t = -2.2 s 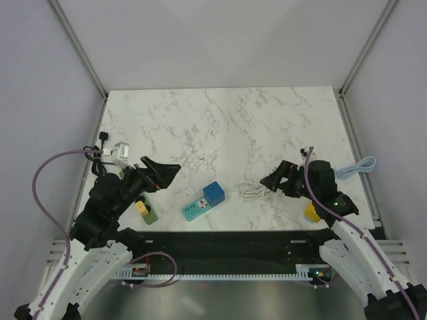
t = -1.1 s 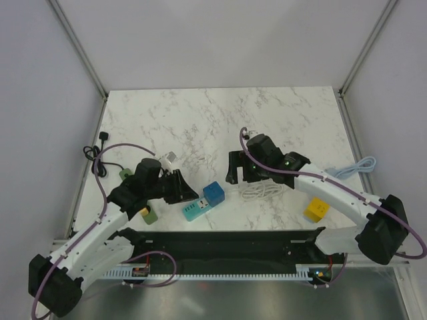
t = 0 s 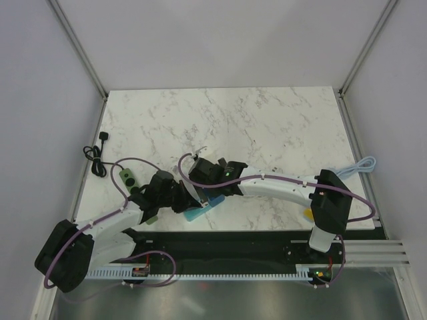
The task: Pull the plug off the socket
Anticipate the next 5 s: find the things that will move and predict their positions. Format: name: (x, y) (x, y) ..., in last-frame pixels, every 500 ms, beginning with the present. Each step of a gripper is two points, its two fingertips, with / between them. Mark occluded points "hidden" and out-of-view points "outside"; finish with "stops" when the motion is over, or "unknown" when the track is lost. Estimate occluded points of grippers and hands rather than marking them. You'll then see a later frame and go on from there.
blue cube plug: (214, 195) (214, 195) (214, 195) (214, 194) (215, 192) (216, 191) hidden hidden (234, 193) (231, 194) (234, 184)
teal power strip: (204, 206) (204, 206) (205, 205) (206, 205) (208, 202) (210, 197) (213, 190) (217, 193) (219, 201) (216, 202) (213, 202)
robot's left gripper: (200, 205)/(200, 205) (201, 204)/(201, 204) (205, 201)/(205, 201) (207, 201)/(207, 201) (209, 200)/(209, 200) (211, 196)/(211, 196) (200, 203)/(200, 203) (198, 189)/(212, 191) (207, 202)/(218, 203) (214, 207)/(219, 207) (208, 206)/(214, 205)
robot's right gripper: (205, 194)/(224, 183) (207, 195)/(222, 186) (208, 195)/(222, 186) (208, 194)/(223, 186) (211, 193)/(225, 184) (214, 189)/(229, 181) (222, 180)/(237, 173) (229, 188)/(243, 180) (233, 197)/(245, 187) (231, 198)/(243, 188) (232, 193)/(247, 186)

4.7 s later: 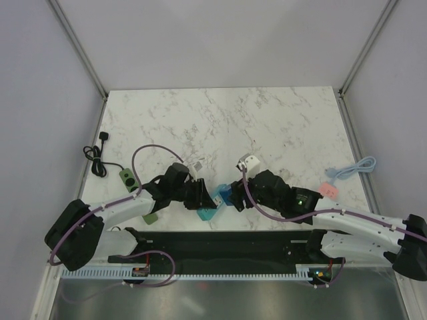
blue cube plug: (230, 195) (237, 178) (234, 140) (232, 116) hidden (231, 127) stops
robot's left gripper: (210, 207)/(215, 206) (208, 206)/(214, 205) (212, 204)/(220, 202) (208, 202)/(221, 199) (198, 186)/(209, 184) (190, 194)/(200, 193) (177, 203)/(191, 198) (153, 199)/(170, 186) (127, 199)/(145, 181) (127, 200)/(143, 183) (132, 206)/(145, 192)
robot's right gripper: (228, 198)/(241, 188) (234, 181)/(249, 176) (229, 135)/(245, 133) (229, 112)/(243, 112) (225, 118)/(239, 117) (227, 118)/(247, 116) (239, 155)/(260, 154) (197, 187)/(216, 181) (171, 168)/(189, 157) (185, 171)/(201, 159) (183, 169)/(198, 157)

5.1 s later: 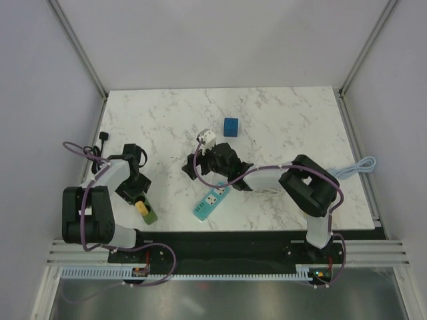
green power strip: (139, 196) (145, 191) (157, 174) (157, 175) (157, 175) (157, 175) (157, 176) (155, 179) (159, 179) (160, 176) (154, 173)
small yellow plug: (141, 208) (149, 202) (161, 183) (161, 187) (162, 188) (162, 189) (162, 189) (159, 193) (160, 193) (161, 190) (160, 189)
black cord with plug: (97, 157) (97, 155) (106, 149) (107, 149) (107, 149) (108, 150) (108, 151) (112, 150) (119, 148) stops
robot's left gripper: (133, 204)/(144, 192) (139, 199)/(150, 191) (151, 181)/(164, 173) (142, 177)/(161, 164) (157, 188)/(175, 177) (152, 196)/(168, 186) (158, 190)/(164, 186) (154, 193)/(160, 189) (155, 191)/(161, 188) (157, 192)/(163, 189) (152, 191)/(158, 188)
robot's right gripper: (183, 168)/(198, 156) (183, 167)/(197, 156) (183, 168)/(198, 156) (183, 168)/(198, 156) (184, 168)/(199, 156) (185, 168)/(200, 157) (181, 169)/(196, 158) (170, 180)/(181, 172) (162, 182)/(171, 180) (161, 183)/(163, 183) (156, 182)/(159, 182)

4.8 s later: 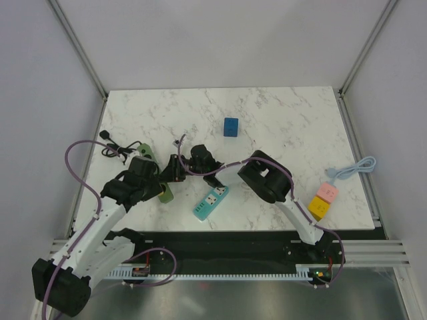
small yellow plug: (160, 189) hidden hidden hidden (150, 177) (149, 173) (150, 169) (163, 161) (193, 140) (210, 122) (213, 124)
robot's left gripper: (154, 191)/(160, 188) (150, 192)/(156, 188) (148, 193)/(154, 190) (147, 192)/(153, 188) (147, 182)/(153, 178) (143, 174)/(149, 170) (144, 173)/(151, 169) (160, 163)/(166, 159) (189, 141)/(195, 139) (208, 123)/(213, 121) (212, 126)/(217, 124)
robot's right gripper: (157, 182)/(160, 182) (153, 182)/(156, 181) (151, 182)/(155, 182) (152, 183)/(156, 183) (161, 179)/(164, 180) (159, 180)/(163, 180) (158, 183)/(166, 179) (185, 171)/(199, 167) (239, 141)/(258, 144) (245, 138)/(263, 142) (244, 139)/(262, 144)

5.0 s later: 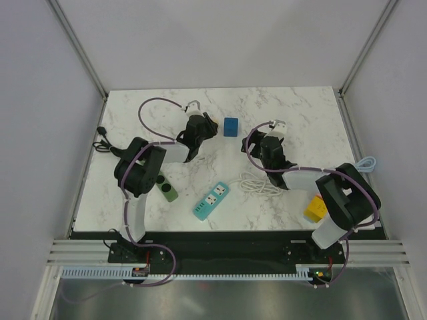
teal power strip: (211, 201) (211, 201) (211, 201) (211, 201) (211, 201) (185, 199) stops
coiled white cord: (261, 186) (261, 186) (261, 186) hidden hidden hidden hidden (228, 182) stops
robot's left gripper: (212, 126)/(217, 124) (210, 131)/(222, 126) (197, 135)/(214, 126) (188, 170)/(203, 163) (189, 179)/(201, 176) (187, 185)/(199, 182) (182, 183)/(195, 182) (186, 187)/(199, 187) (188, 190)/(200, 190) (192, 190)/(203, 190) (196, 191)/(206, 192)
robot's right gripper: (244, 139)/(262, 144) (241, 141)/(258, 145) (239, 143)/(256, 146) (215, 175)/(232, 172) (216, 193)/(232, 191) (188, 188)/(201, 185) (201, 185)/(221, 180) (309, 155)/(331, 169) (319, 177)/(340, 191) (315, 185)/(333, 197) (315, 185)/(330, 195)

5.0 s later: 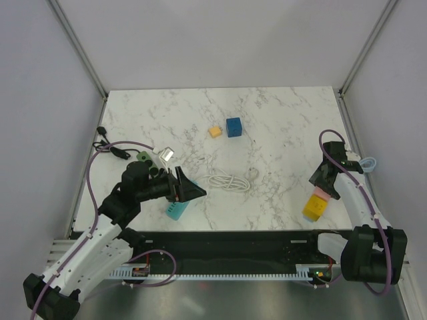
yellow cube plug: (315, 207) (291, 200) (269, 194) (263, 192) stops
pink cube plug: (323, 192) (296, 184) (273, 179) (267, 174) stops
light blue power strip: (320, 198) (294, 189) (271, 183) (265, 180) stops
coiled light blue cord: (353, 168) (330, 164) (304, 156) (297, 153) hidden hidden (297, 153) stops
robot's left gripper: (196, 191)/(206, 192) (197, 192)/(206, 192) (202, 192)/(210, 192) (220, 196)/(225, 196) (241, 191)/(245, 192) (261, 193)/(261, 193) (265, 194)/(265, 194) (266, 192)/(266, 192) stops
robot's right gripper: (315, 185)/(331, 195) (295, 179)/(310, 187) (262, 171)/(277, 177) (260, 165)/(279, 171) (265, 154)/(288, 158) (267, 155)/(291, 159) (259, 168)/(279, 171) (256, 173)/(275, 175) stops

